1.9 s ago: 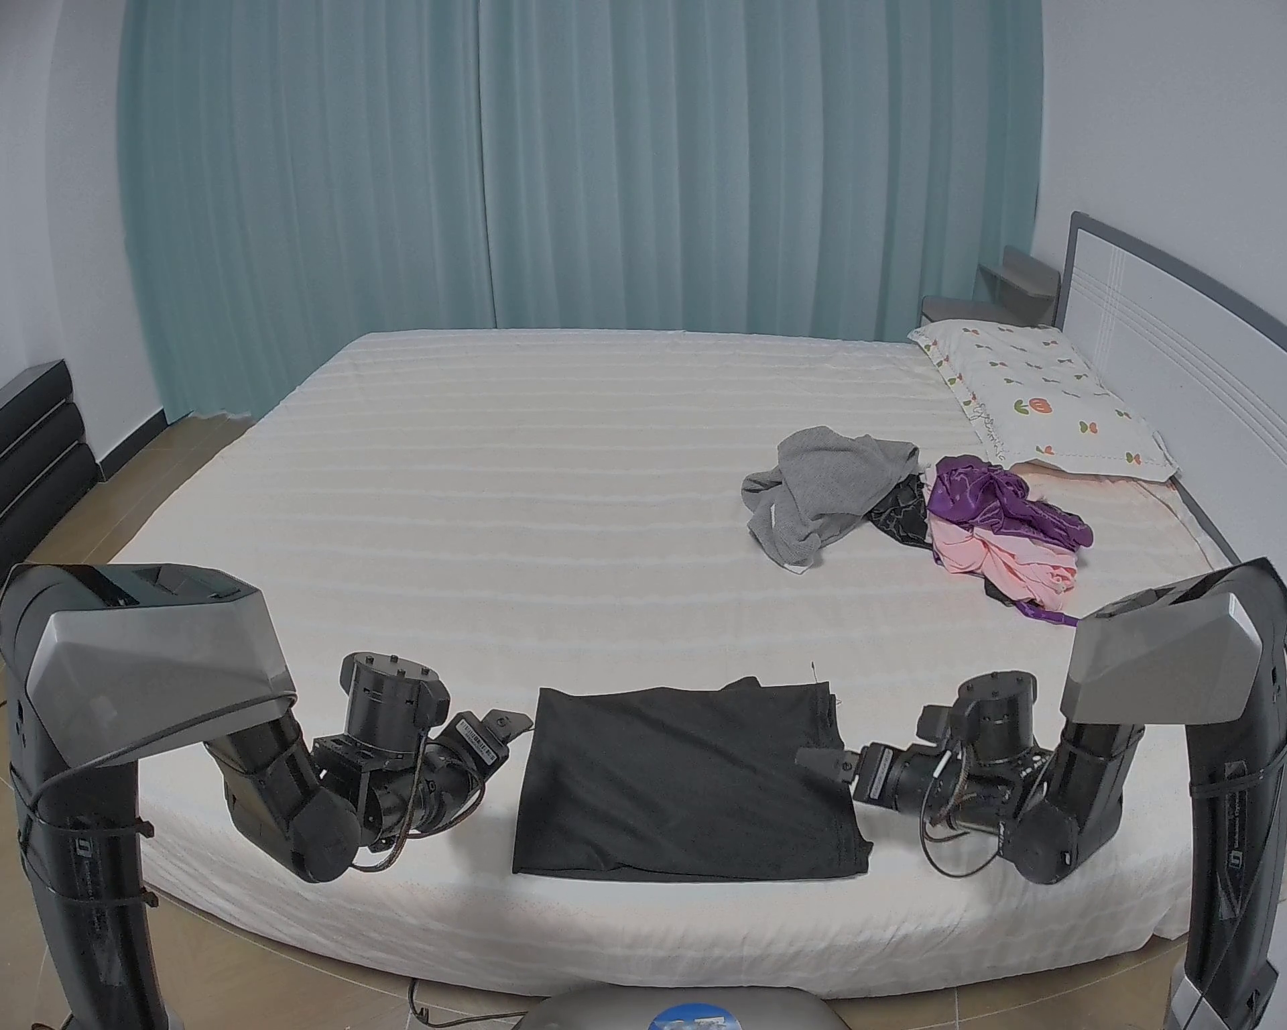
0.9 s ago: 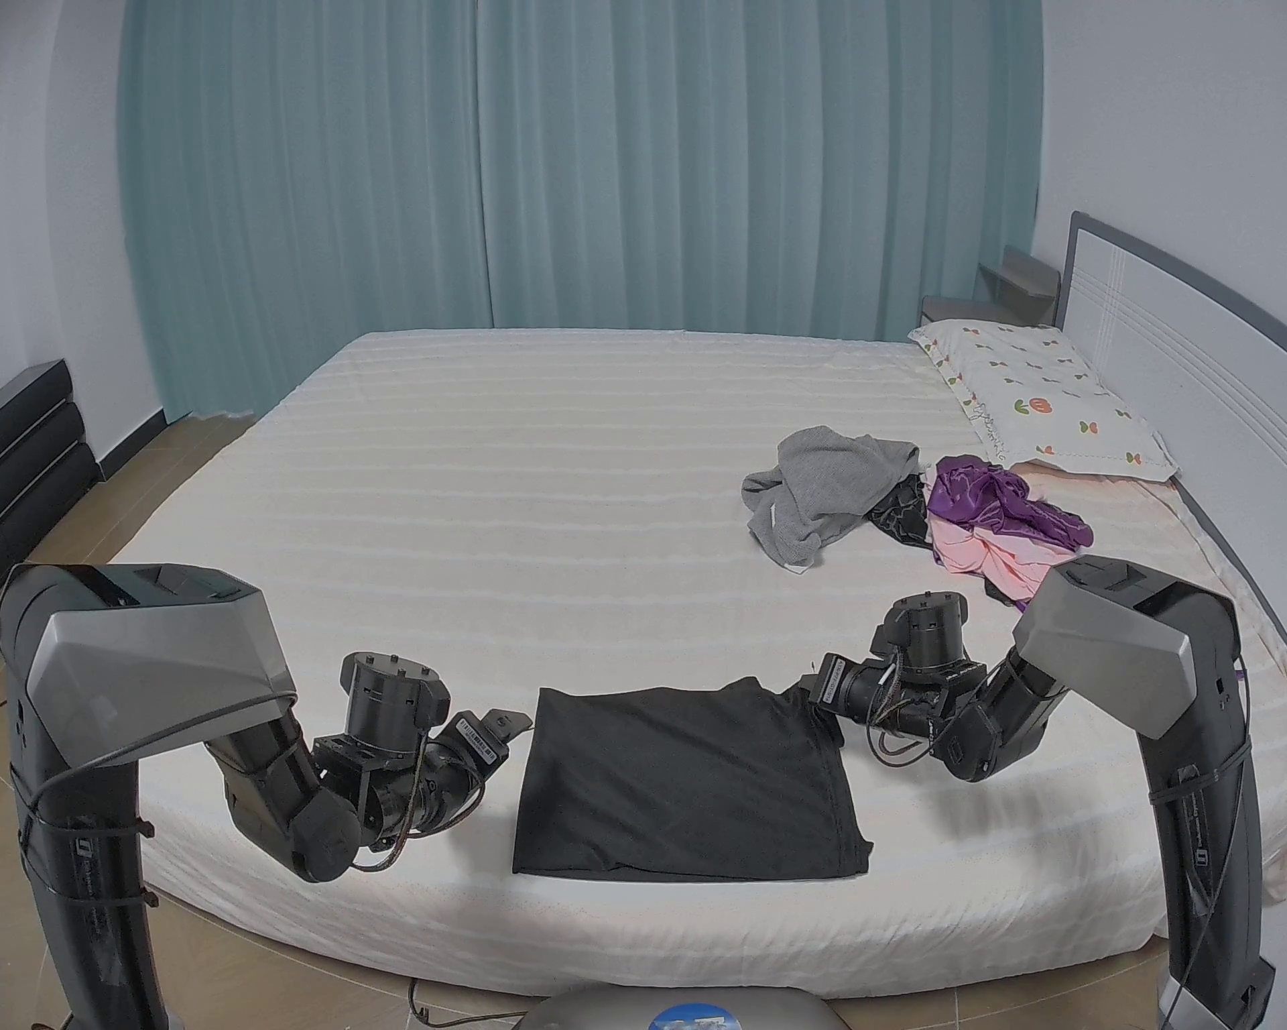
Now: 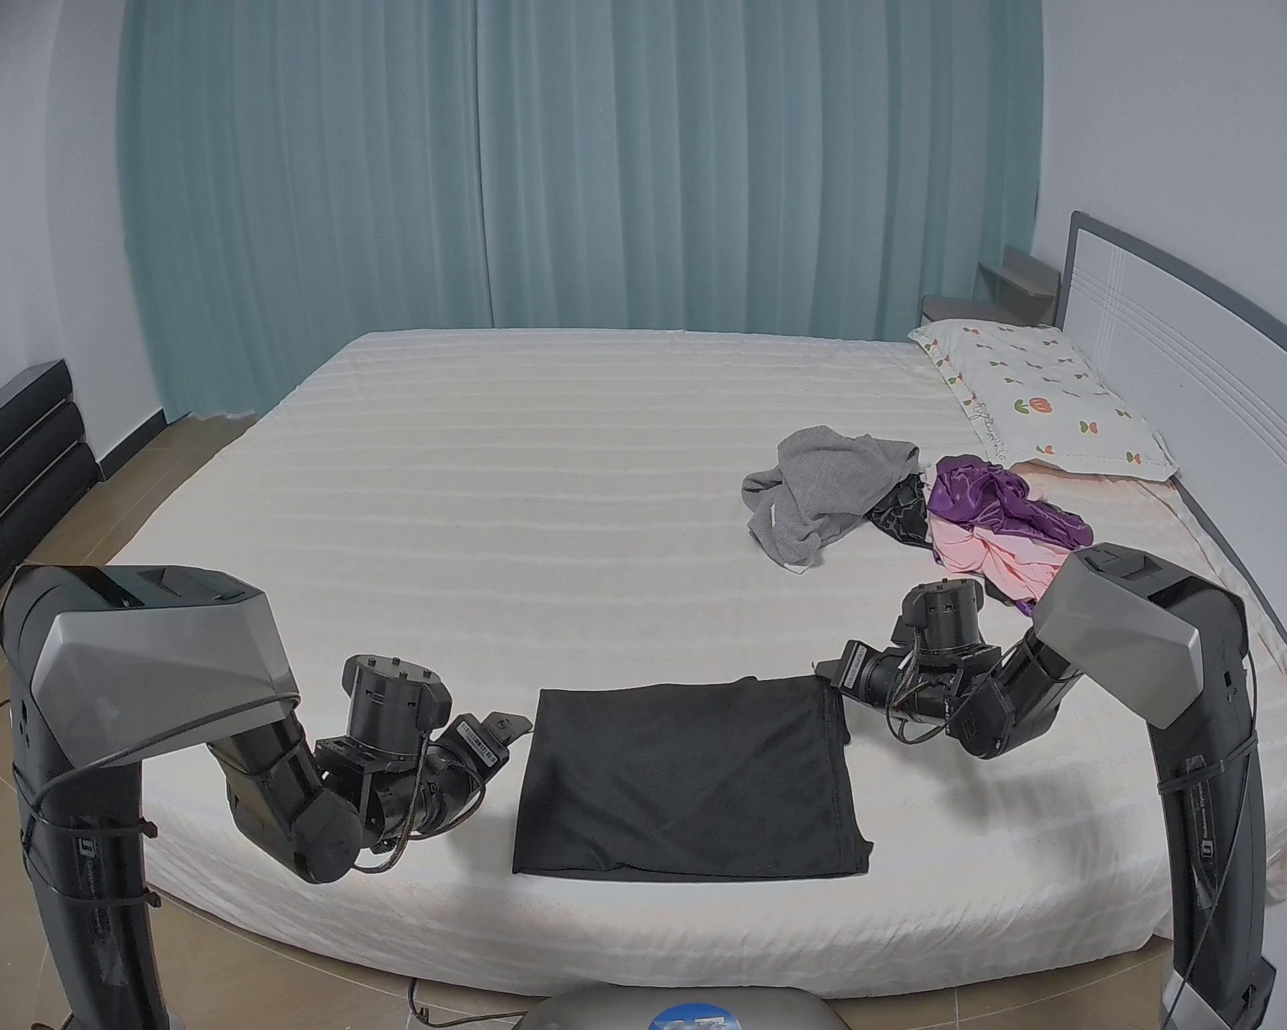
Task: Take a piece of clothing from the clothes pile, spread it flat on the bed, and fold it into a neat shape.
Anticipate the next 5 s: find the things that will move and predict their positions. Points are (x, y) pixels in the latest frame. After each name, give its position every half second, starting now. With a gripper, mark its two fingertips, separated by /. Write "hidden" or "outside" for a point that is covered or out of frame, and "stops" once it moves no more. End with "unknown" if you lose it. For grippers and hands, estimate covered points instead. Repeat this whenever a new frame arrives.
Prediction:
black garment: (690, 781) (681, 784) (673, 788) (666, 792) (666, 793) (664, 793) (664, 793) (668, 793) (681, 793) (674, 789) (668, 787)
robot's left gripper: (465, 790)/(525, 727) (467, 787)/(527, 725) (480, 774)/(545, 718) (485, 756)/(558, 716) (503, 760)/(544, 740) (518, 753)/(522, 751) (517, 752)/(521, 750) (515, 752)/(520, 750) (512, 748)/(516, 746) (499, 741)/(503, 739) (499, 736)/(503, 734)
robot's right gripper: (821, 670)/(839, 679) (832, 671)/(887, 712) (865, 676)/(907, 733) stops

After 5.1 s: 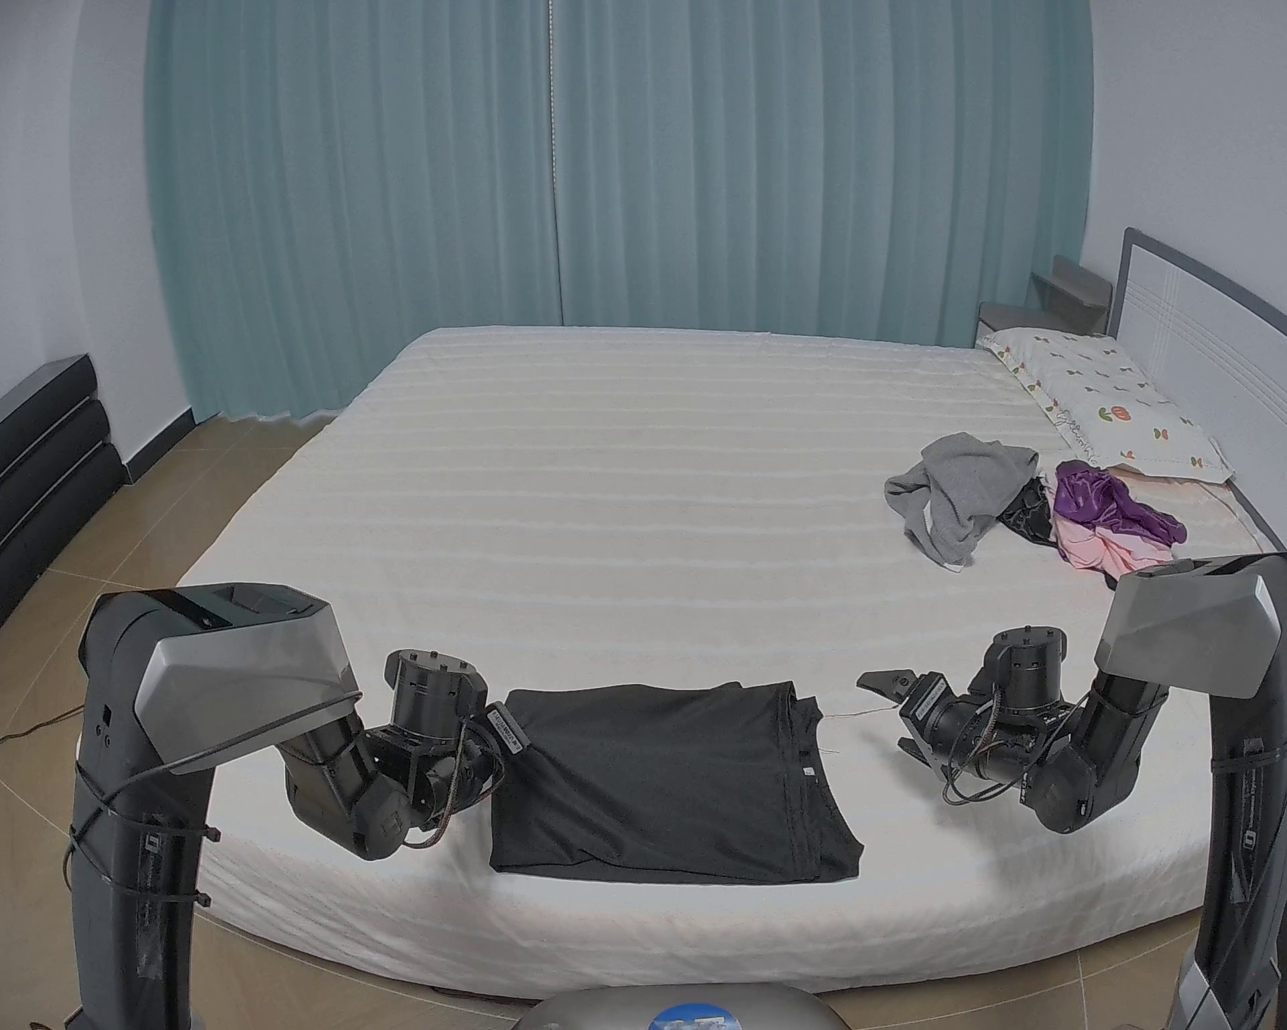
robot's left gripper: (497, 736)/(501, 733) (502, 735)/(506, 732) (501, 744)/(512, 736) (470, 767)/(539, 721) (458, 748)/(519, 693) (405, 692)/(465, 628) (288, 614)/(363, 550) (85, 633)/(163, 598) outside outside outside/(22, 804)
robot's right gripper: (863, 682)/(902, 741) (863, 682)/(902, 742) (863, 682)/(902, 741) (863, 683)/(902, 742) (867, 680)/(907, 740) (928, 609)/(970, 673) (1098, 583)/(1138, 629) (1214, 733)/(1253, 716) (1264, 802)/outside (1269, 836)/outside (1274, 806)/outside

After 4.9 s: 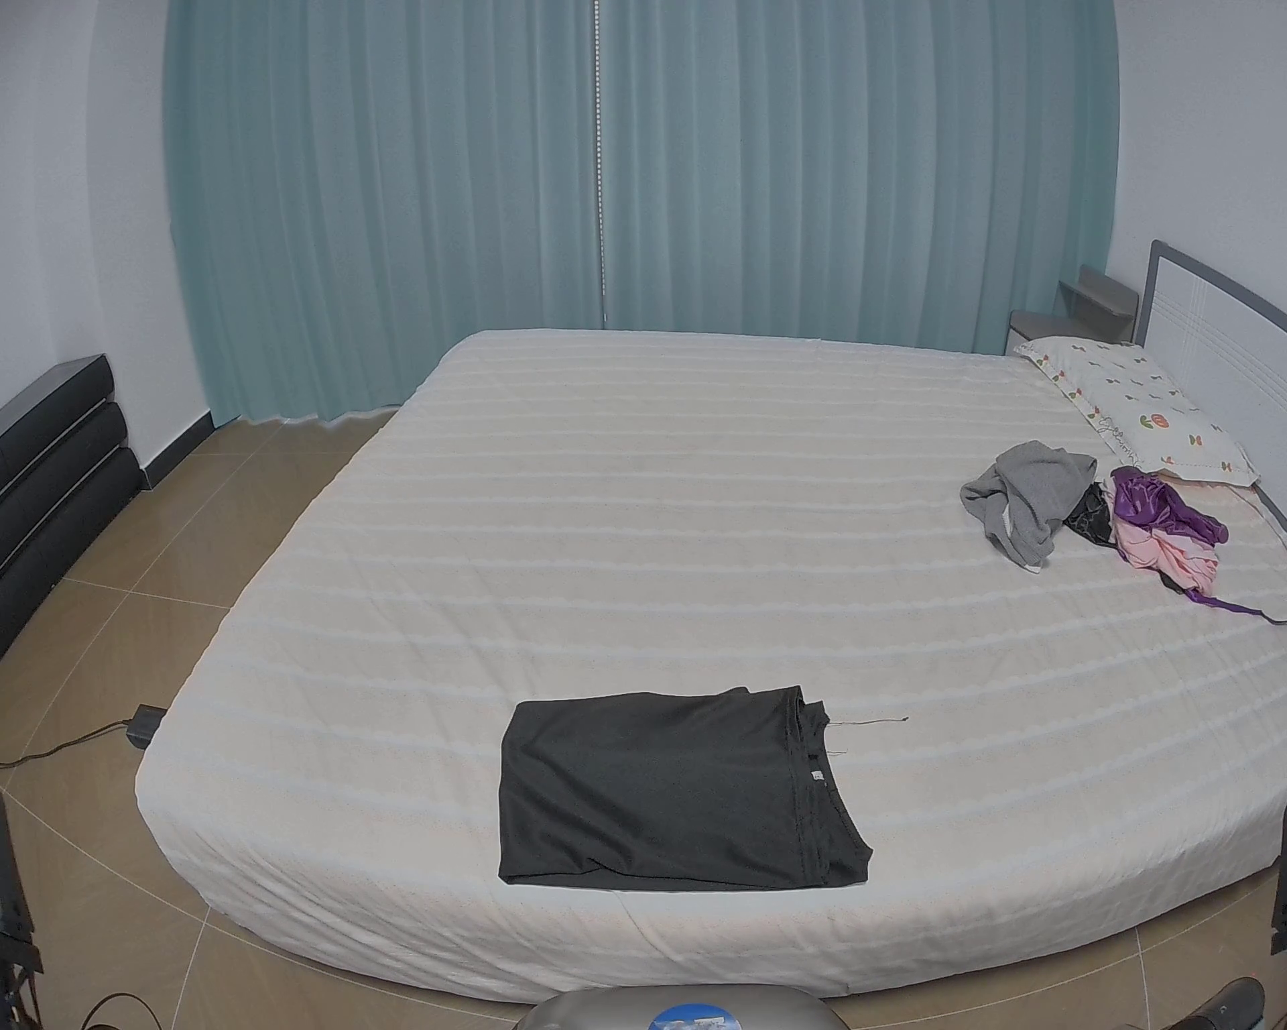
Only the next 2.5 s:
robot's left gripper: outside (42, 840)/(131, 889) (65, 860)/(154, 909) stops
robot's right gripper: outside (1222, 852)/outside (1218, 856)/outside (1205, 870)/(1274, 819) stops

